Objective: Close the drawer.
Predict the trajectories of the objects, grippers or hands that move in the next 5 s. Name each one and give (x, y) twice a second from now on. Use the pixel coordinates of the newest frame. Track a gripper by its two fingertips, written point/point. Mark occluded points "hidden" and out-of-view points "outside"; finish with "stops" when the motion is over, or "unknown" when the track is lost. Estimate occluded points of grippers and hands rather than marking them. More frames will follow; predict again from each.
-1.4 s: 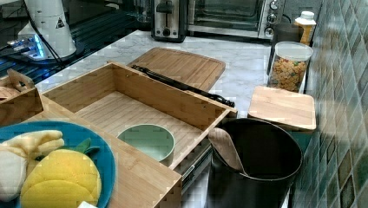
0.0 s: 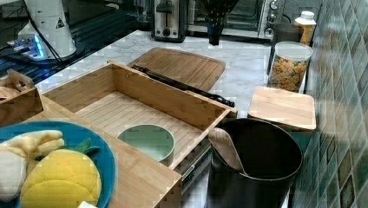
wooden drawer with black handle: (143, 115) (143, 115) (143, 115) (143, 115) (143, 115) (135, 120) (118, 131) (88, 153) (64, 170) (61, 172) (59, 174)
light green bowl: (146, 147) (146, 147) (146, 147) (146, 147) (146, 147) (138, 153) (133, 157) hidden hidden hidden hidden
black robot gripper: (213, 45)/(216, 44) (212, 57)/(215, 57) (209, 70)/(212, 69) (202, 82)/(205, 81) (195, 94)/(198, 93) (187, 97)/(191, 96) (174, 106)/(178, 104) (153, 123)/(157, 121) (134, 138)/(138, 136) (133, 139)/(137, 138) (131, 141)/(135, 140)

